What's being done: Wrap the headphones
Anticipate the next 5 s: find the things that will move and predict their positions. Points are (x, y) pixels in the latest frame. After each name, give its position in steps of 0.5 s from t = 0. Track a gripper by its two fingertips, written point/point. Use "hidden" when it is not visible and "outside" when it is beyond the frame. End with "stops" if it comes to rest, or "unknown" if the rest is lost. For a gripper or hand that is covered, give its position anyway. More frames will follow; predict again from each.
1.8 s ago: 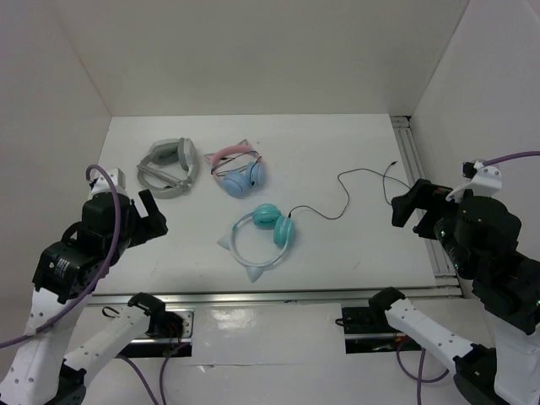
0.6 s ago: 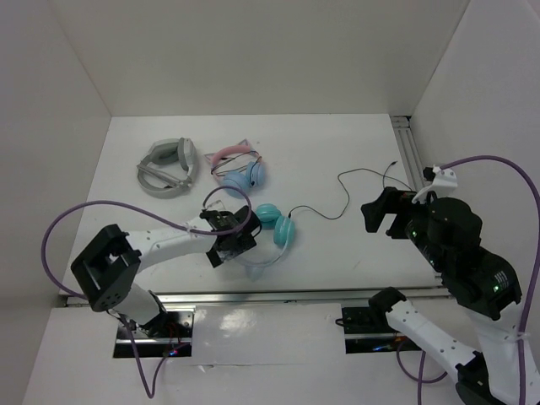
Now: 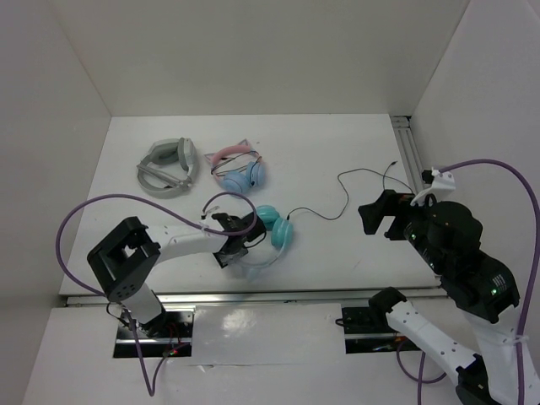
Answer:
teal cat-ear headphones: (256, 239) (256, 228) (233, 196) (207, 177) (192, 171) (185, 168) (218, 192) (259, 234) (269, 259) (271, 266) (267, 259)
black headphone cable: (349, 188) (349, 188) (337, 189) (325, 191) (313, 191) (301, 193) (310, 201) (313, 220) (310, 233) (308, 237) (305, 234)
robot's left gripper: (226, 262)/(236, 256) (227, 259)/(230, 258) (179, 193)/(183, 192) (155, 177)/(160, 176) (142, 174)/(147, 173) (135, 171)/(140, 170) (177, 187)/(181, 188) (237, 208)/(239, 210) (256, 235)/(257, 238) (255, 234)/(257, 237) (241, 220)/(243, 224)
robot's right gripper: (360, 206)/(392, 207) (346, 207)/(375, 205) (308, 215)/(326, 202) (278, 208)/(294, 195) (275, 206)/(285, 199) (280, 201)/(280, 201) (314, 177)/(314, 177) (295, 193)/(295, 193) (292, 199)/(292, 199) stops

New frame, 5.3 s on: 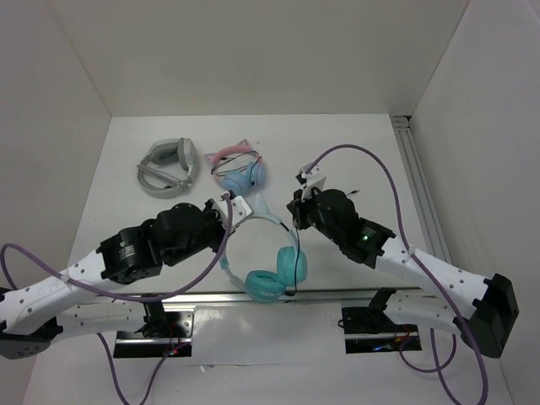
teal cat-ear headphones: (263, 254) (252, 228) (251, 230) (265, 257) (270, 265) (266, 260) (260, 247) (262, 229) (241, 182) (228, 162) (218, 152)
black headphone cable: (304, 233) (312, 218) (306, 218) (303, 229) (299, 231) (300, 230) (295, 227) (284, 222) (264, 200) (248, 192) (229, 185)
robot's left gripper: (239, 219)/(241, 222) (220, 202)/(223, 204) (221, 206)/(224, 208) (245, 229)/(248, 232) (249, 231)/(251, 234) (245, 227)/(247, 231) (232, 214)/(235, 217) (226, 197)/(230, 200) (197, 172)/(202, 172) (168, 160)/(172, 159) (162, 156)/(166, 154)
robot's right gripper: (289, 204)/(289, 204) (304, 182)/(304, 182) (285, 194)/(285, 194) (285, 193)/(285, 193) (279, 197)/(279, 197) (281, 196)/(281, 196) (264, 210)/(264, 210) (240, 227)/(241, 225) (239, 235)/(240, 234) (239, 265)/(239, 265) (236, 274)/(236, 274)

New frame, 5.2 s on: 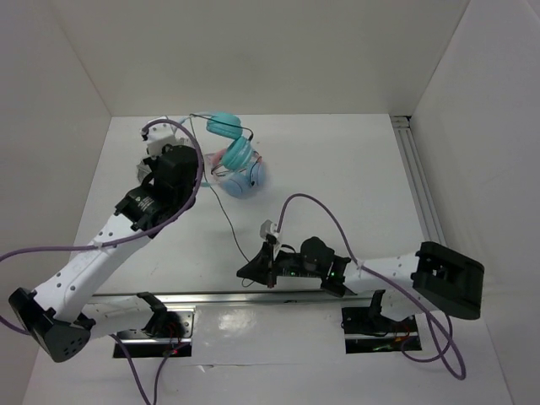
teal cat-ear headphones: (215, 149) (236, 182) (244, 218) (251, 250) (251, 247) (252, 246) (255, 232) (257, 208) (255, 185) (254, 181) (249, 181)
black headphone cable: (222, 182) (248, 206) (259, 225) (269, 242) (269, 237) (267, 236) (264, 223) (262, 200) (261, 177) (260, 173) (256, 174)
robot's left gripper: (168, 158)/(172, 157) (188, 178)/(192, 178) (213, 225)/(216, 226) (213, 230)/(216, 233) (219, 227)/(223, 230) (218, 217)/(222, 219) (217, 208)/(221, 211) (216, 190)/(221, 192) (207, 175)/(212, 175) (208, 174)/(212, 175) (202, 176)/(206, 176)
robot's right gripper: (236, 273)/(236, 273) (251, 233)/(251, 233) (274, 212)/(274, 212) (286, 196)/(286, 196) (279, 193)/(279, 193) (271, 196)/(273, 195) (253, 201)/(254, 201) (248, 208)/(248, 207) (249, 224)/(250, 223) (253, 229)/(253, 228) (254, 228)/(255, 226)

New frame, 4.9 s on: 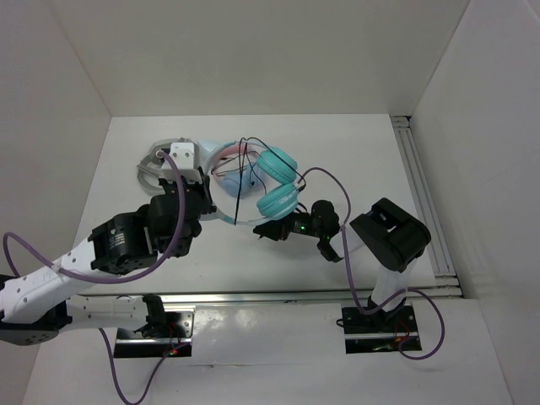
teal cat-ear headphones: (250, 181) (246, 181) (246, 181) (246, 183) (243, 183) (240, 180) (240, 174) (232, 171) (245, 201) (251, 231) (254, 255)
black headphone cable: (256, 174) (252, 173) (250, 171) (251, 174) (248, 174) (245, 176) (245, 182) (236, 184) (247, 209) (254, 233) (258, 252)
robot's left gripper: (203, 175)/(207, 175) (198, 175)/(202, 175) (198, 176)/(202, 176) (199, 178)/(204, 178) (198, 179)/(203, 179) (190, 180)/(195, 180) (194, 178)/(198, 178) (189, 177)/(193, 176) (208, 202)/(212, 201) (207, 227)/(211, 227) (220, 238)/(224, 240)
robot's right gripper: (253, 229)/(255, 226) (254, 228)/(255, 225) (248, 218)/(252, 214) (240, 215)/(244, 211) (244, 225)/(245, 224) (248, 234)/(249, 233) (243, 247)/(244, 245) (237, 266)/(237, 264) (241, 249)/(241, 247) (258, 236)/(259, 235) (267, 225)/(269, 223)

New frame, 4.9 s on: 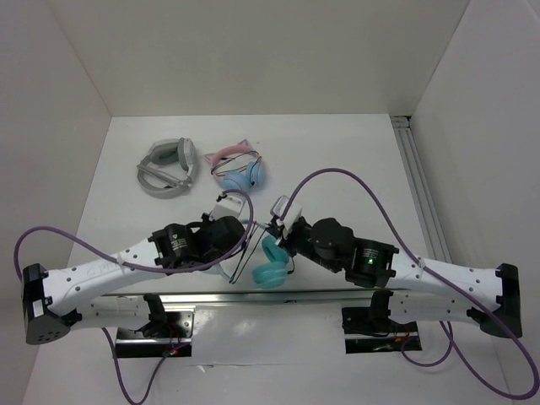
teal cat-ear headphones: (253, 252) (258, 270) (256, 269) (253, 262) (255, 260) (249, 260) (252, 256) (282, 231) (310, 180) (315, 166) (314, 169)
black headphone cable: (257, 249) (258, 264) (255, 263) (252, 257) (255, 253) (250, 252) (254, 249) (282, 225) (311, 174) (314, 161) (314, 165)
robot's left gripper: (217, 237)/(220, 238) (228, 243)/(231, 245) (225, 239)/(228, 242) (222, 233)/(225, 236) (226, 231)/(229, 234) (219, 230)/(222, 232) (225, 228)/(228, 230) (245, 214)/(248, 216) (284, 164)/(287, 165) (286, 158)/(289, 158) (289, 162)/(292, 163)
robot's right gripper: (267, 226)/(268, 224) (268, 227)/(269, 226) (269, 227)/(271, 225) (274, 223)/(276, 221) (275, 217)/(283, 210) (283, 210)/(296, 201) (298, 194)/(326, 187) (334, 163)/(368, 170) (325, 169)/(359, 174) (323, 177)/(356, 180) (324, 180)/(357, 183)

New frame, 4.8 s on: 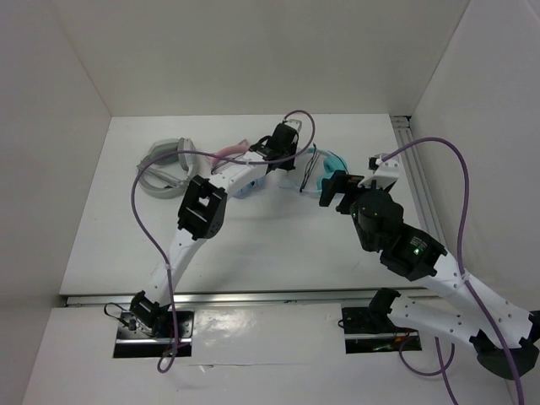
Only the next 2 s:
robot's left gripper: (288, 163)/(291, 164) (287, 157)/(289, 158) (279, 151)/(301, 154) (253, 141)/(284, 144) (123, 210)/(156, 202)
robot's right gripper: (325, 179)/(358, 182) (322, 182)/(354, 184) (318, 184)/(351, 186) (325, 175)/(360, 174) (369, 189)/(404, 189)

